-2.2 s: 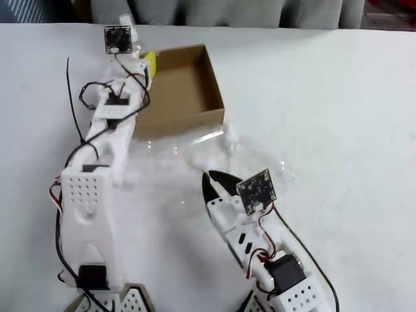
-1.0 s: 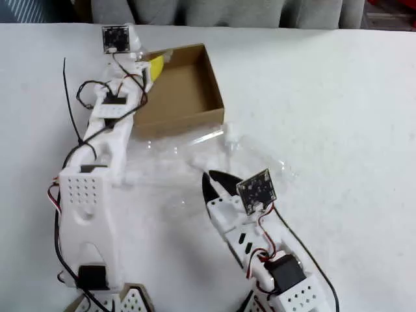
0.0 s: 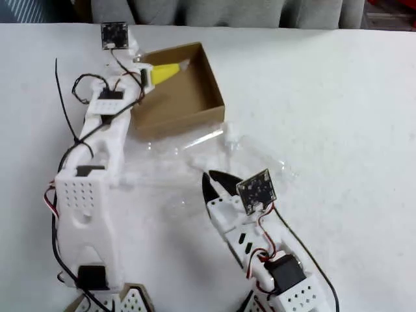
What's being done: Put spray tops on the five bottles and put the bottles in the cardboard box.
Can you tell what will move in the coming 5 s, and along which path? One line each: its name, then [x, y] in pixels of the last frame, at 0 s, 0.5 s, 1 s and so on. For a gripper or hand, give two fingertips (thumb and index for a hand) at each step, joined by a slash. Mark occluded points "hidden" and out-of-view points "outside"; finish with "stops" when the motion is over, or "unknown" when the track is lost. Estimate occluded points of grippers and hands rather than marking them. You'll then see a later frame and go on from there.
left gripper: [129, 47]/[188, 62] [125, 47]/[187, 58] [120, 44]/[183, 52] [116, 43]/[181, 53] [108, 50]/[180, 62] [99, 93]/[179, 105] [100, 139]/[136, 143] [91, 170]/[101, 167] [83, 173]/[92, 168] stops
right gripper: [204, 172]/[209, 170] [204, 172]/[209, 170] [204, 172]/[209, 170] [204, 172]/[209, 170] [204, 172]/[209, 170] [204, 172]/[209, 170] [221, 163]/[227, 162] [230, 147]/[236, 145] [220, 122]/[226, 120] [217, 109]/[223, 107] [219, 106]/[224, 104]

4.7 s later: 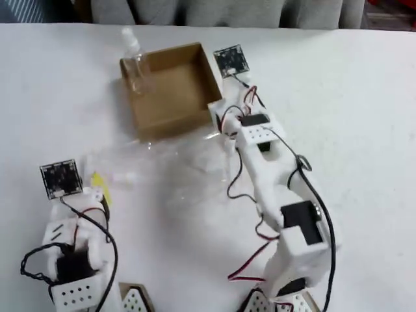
clear plastic bottle: [136, 68] [136, 68] [137, 68] [139, 67] [141, 68] [144, 72] [148, 65] [152, 63] [155, 68] [158, 83] [161, 98]
white spray top with tube: [131, 41] [131, 41] [132, 43] [135, 45] [137, 49] [141, 54] [148, 36] [154, 31] [163, 35] [175, 54] [187, 73]
left gripper: [84, 172]/[93, 168] [85, 172]/[94, 167] [85, 172]/[94, 167] [85, 172]/[94, 167] [85, 172]/[94, 167] [85, 172]/[94, 167] [85, 172]/[94, 167] [85, 172]/[94, 167] [86, 170]/[96, 166] [89, 167]/[99, 163] [92, 163]/[103, 160]
right gripper: [220, 106]/[225, 104] [219, 105]/[224, 103] [218, 107]/[224, 105] [218, 109]/[224, 107] [218, 111]/[223, 109] [218, 108]/[223, 106] [217, 105]/[222, 103] [217, 105]/[222, 103] [227, 114]/[232, 112] [254, 136]/[259, 135] [281, 158]/[286, 157]

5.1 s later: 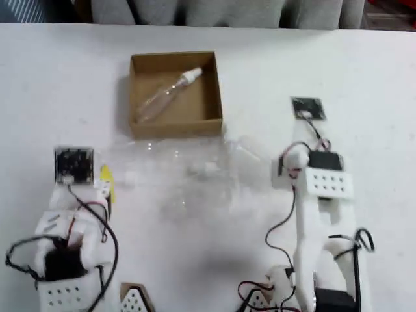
cardboard box: [176, 95] [176, 95] [176, 95] [175, 98] [174, 104] [172, 110] [171, 122] stops
clear plastic bottle: [162, 101] [162, 101] [162, 101] [162, 104] [161, 109] [161, 115] [159, 127] stops
white spray top with tube: [190, 77] [190, 77] [190, 77] [191, 80] [194, 87] [197, 94] [187, 100] stops
clear plastic bottle: [190, 149] [190, 149] [190, 149] [190, 153] [189, 161] [189, 168] [190, 177] stops
clear bottle with spray top: [157, 174] [157, 174] [157, 174] [157, 176] [157, 180] [157, 183] [157, 197] [157, 200] stops
clear plastic bottle: [198, 194] [198, 194] [198, 194] [199, 197] [201, 202] [202, 208] [204, 214] [204, 214] [204, 214] [204, 217] [203, 219]
left gripper: [93, 162]/[103, 160] [92, 174]/[102, 174] [92, 185]/[101, 188] [94, 192]/[103, 196] [96, 193]/[105, 198] [98, 195]/[108, 200] [98, 195]/[108, 200] [98, 195]/[108, 200] [101, 184]/[111, 189] [114, 151]/[128, 162] [146, 123]/[165, 149]
right gripper: [286, 162]/[292, 162] [256, 141]/[262, 140] [226, 120]/[232, 119] [212, 117]/[218, 115] [213, 130]/[219, 128] [213, 143]/[220, 141] [216, 144]/[222, 142] [217, 135]/[224, 133] [270, 160]/[277, 159] [294, 208]/[301, 209] [305, 230]/[311, 232]

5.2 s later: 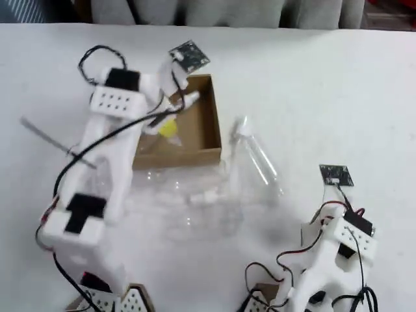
clear plastic bottle: [160, 127] [160, 127] [160, 127] [160, 122] [163, 115] [164, 109] [167, 105] [172, 102] [174, 114] [167, 131] [167, 131]
white spray top with tube: [188, 101] [188, 101] [187, 100] [190, 98] [194, 95] [196, 91] [197, 81] [198, 68] [189, 75] [198, 105] [198, 105]
left gripper: [158, 112]/[180, 144] [167, 112]/[187, 140] [164, 114]/[183, 136] [172, 112]/[186, 132] [175, 106]/[187, 121] [175, 100]/[190, 113] [177, 94]/[197, 107] [179, 86]/[204, 99] [174, 84]/[184, 90] [172, 84]/[181, 90] [168, 86]/[178, 98]
right gripper: [309, 239]/[315, 241] [302, 239]/[308, 240] stops

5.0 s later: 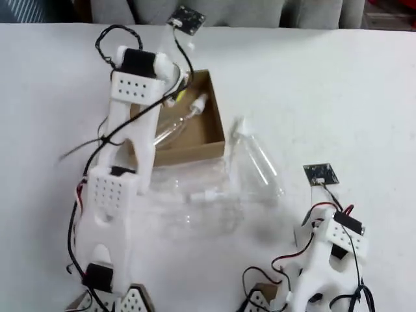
clear plastic bottle: [167, 131] [167, 131] [167, 131] [168, 128] [169, 122] [170, 116] [170, 108] [174, 108] [172, 112] [142, 134] [112, 156]
white spray top with tube: [198, 105] [198, 105] [198, 105] [201, 102] [206, 94] [212, 86] [223, 88] stops
left gripper: [168, 86]/[178, 98] [170, 96]/[188, 115] [172, 105]/[198, 132] [175, 109]/[204, 138] [179, 105]/[204, 130] [184, 101]/[205, 122] [184, 91]/[211, 109] [183, 85]/[212, 102] [175, 86]/[208, 100] [142, 110]/[179, 117] [109, 133]/[151, 133]

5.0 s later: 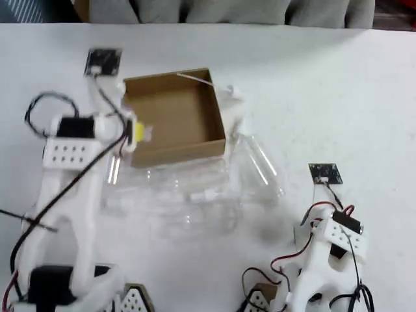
clear plastic bottle: [112, 156] [83, 180] [81, 181] [83, 182] [84, 181] stops
clear bottle with spray top: [157, 201] [153, 205] [152, 211] stops
left gripper: [109, 133]/[151, 133] [70, 169]/[107, 159] [68, 171]/[101, 160] [72, 170]/[103, 159] [75, 167]/[105, 157] [77, 166]/[107, 156] stops
right gripper: [302, 237]/[308, 239] [305, 184]/[311, 185] [281, 122]/[288, 123] [267, 92]/[274, 94] [256, 97]/[262, 94] [250, 101]/[257, 94] [248, 105]/[254, 96] [249, 107]/[253, 98] [255, 100]/[260, 91] [254, 90]/[261, 84] [242, 90]/[251, 86]
human hand: outside outside outside outside outside [281, 311]/[265, 309] [261, 311]/[251, 303] [250, 311]/[242, 300] outside outside outside

